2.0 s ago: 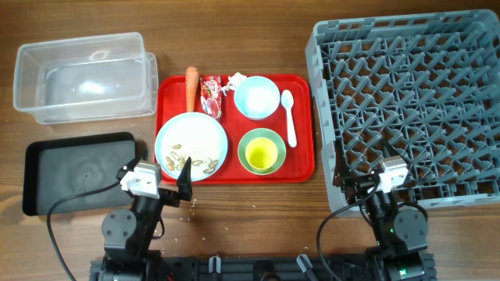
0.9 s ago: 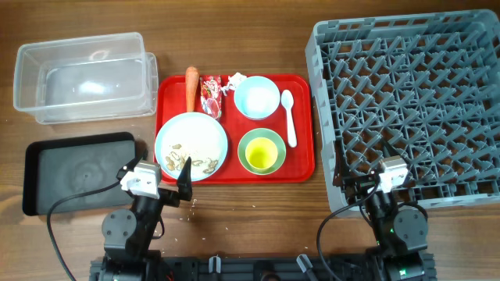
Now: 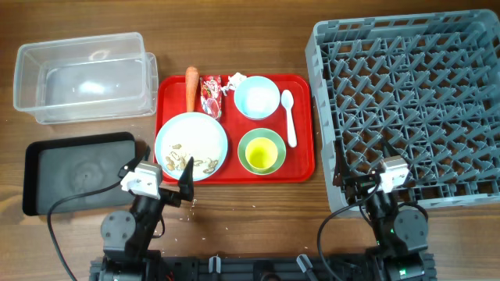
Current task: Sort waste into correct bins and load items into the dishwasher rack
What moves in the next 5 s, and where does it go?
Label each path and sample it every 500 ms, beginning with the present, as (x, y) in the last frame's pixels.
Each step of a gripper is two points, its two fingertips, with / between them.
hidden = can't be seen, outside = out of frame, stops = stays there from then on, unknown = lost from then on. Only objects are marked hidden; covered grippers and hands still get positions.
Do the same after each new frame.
yellow cup: (261, 154) (261, 154) (261, 154) (261, 152) (262, 150) (256, 142) (258, 108) (259, 91) (312, 82) (370, 112) (356, 137)
robot's left gripper: (149, 149)/(190, 158) (139, 134)/(181, 143) (168, 91)/(208, 89) (224, 133)/(261, 134) (247, 149)/(253, 150) (243, 136)/(243, 136) (245, 98)/(245, 98) (252, 93)/(253, 93) (233, 89)/(249, 81) (209, 94)/(231, 81) (207, 94)/(230, 81)
robot's right gripper: (339, 148)/(380, 139) (356, 140)/(392, 130) (342, 96)/(384, 100) (319, 97)/(358, 104) (319, 98)/(358, 105) (318, 101)/(357, 107) (276, 99)/(286, 77) (266, 108)/(269, 93) (312, 82)/(323, 75) (373, 126)/(395, 138) (345, 130)/(372, 142)

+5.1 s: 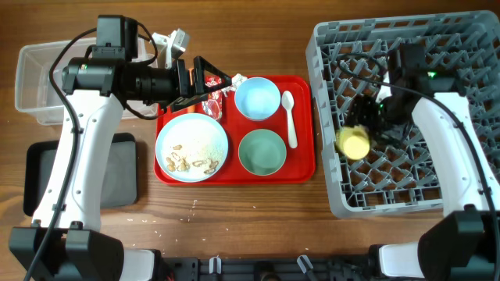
green bowl: (262, 152) (262, 152) (263, 153) (277, 145) (344, 106) (411, 67) (418, 64) (398, 77) (380, 90) stops
robot's left gripper: (207, 95)/(230, 82) (195, 96)/(220, 82) (83, 109)/(118, 80) (76, 111)/(113, 82) stops
robot's right gripper: (346, 125)/(374, 137) (285, 121)/(308, 120) (274, 153)/(294, 151) (294, 147)/(295, 147) (437, 73)/(438, 73) (438, 67)/(439, 67) (431, 70)/(432, 70) (366, 83)/(386, 77) (267, 94)/(288, 92) (272, 108)/(279, 109) (277, 108)/(282, 109)

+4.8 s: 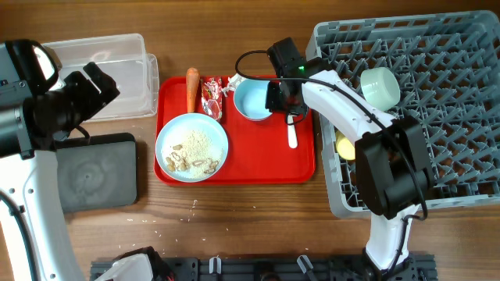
light blue bowl: (255, 99) (256, 105) hidden hidden (467, 70) hidden hidden hidden hidden (421, 80) (421, 80)
white plastic spoon: (290, 118) (290, 118) (290, 118) (290, 118) (290, 118) (290, 118) (290, 118) (290, 118) (291, 118) (295, 114) (320, 96)
robot's right gripper: (275, 107)/(284, 108) (278, 110)/(278, 110) (348, 68)/(349, 68) (498, 66)/(498, 66) (484, 68)/(484, 68) (463, 67)/(466, 67) (415, 76)/(440, 73) (302, 88)/(323, 84) (280, 114)/(298, 113) (295, 124)/(296, 124) (334, 71)/(336, 71)

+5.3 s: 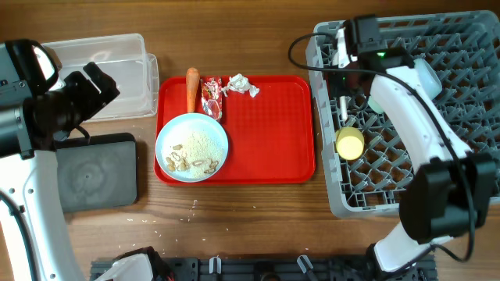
white plastic spoon: (342, 84) (330, 73) (323, 66) stops
robot's left gripper: (76, 111)/(112, 82) (76, 111)/(112, 82) (76, 111)/(112, 82) (76, 111)/(112, 82) (76, 111)/(112, 82) (76, 111)/(112, 82) (104, 92)/(134, 62) (223, 76)/(252, 69) (233, 87)/(247, 85) (221, 72)/(221, 72) (109, 80)/(135, 61)
robot's right gripper: (337, 84)/(343, 83) (313, 77)/(353, 68) (376, 132)/(432, 121) (354, 123)/(404, 112) (336, 150)/(377, 139) stops

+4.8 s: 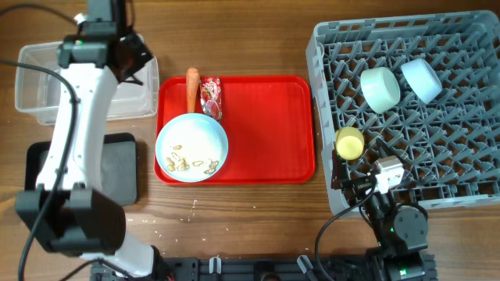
red snack wrapper: (211, 97) (211, 97) (211, 97) (213, 97) hidden hidden hidden (129, 74) stops
orange carrot: (191, 91) (191, 91) hidden hidden (191, 91) (191, 91) (191, 91) (189, 86) (184, 73) (121, 144) (105, 205)
robot's left gripper: (133, 60)/(135, 59) (153, 81)/(178, 68) (201, 104)/(224, 99) (221, 105)/(221, 105) (187, 70)/(187, 70) (124, 77)/(141, 65) (179, 87)/(203, 80) (185, 90)/(197, 88) (176, 68)/(185, 66) (106, 129)/(118, 119) (103, 175)/(106, 167)

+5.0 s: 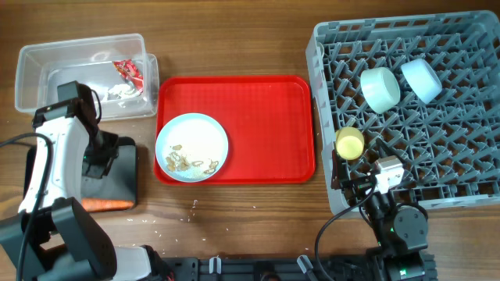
light blue plate: (191, 148) (191, 148) (195, 148) (197, 139) (199, 131) (194, 126) (157, 137) (127, 150) (111, 164) (105, 164) (93, 162)
rice and peanut scraps: (192, 154) (192, 154) (195, 154) (196, 146) (198, 139) (191, 135) (156, 147) (128, 161) (112, 176) (103, 186) (104, 186)
robot's left gripper: (103, 175)/(106, 167) (188, 144)/(216, 136) (227, 155)/(231, 156) (227, 147)/(232, 147) (228, 149)/(228, 149) (233, 130)/(233, 130) (196, 119)/(196, 119) (157, 128)/(157, 127) (129, 133)/(129, 133) (104, 149)/(104, 149) (88, 152)/(88, 152)

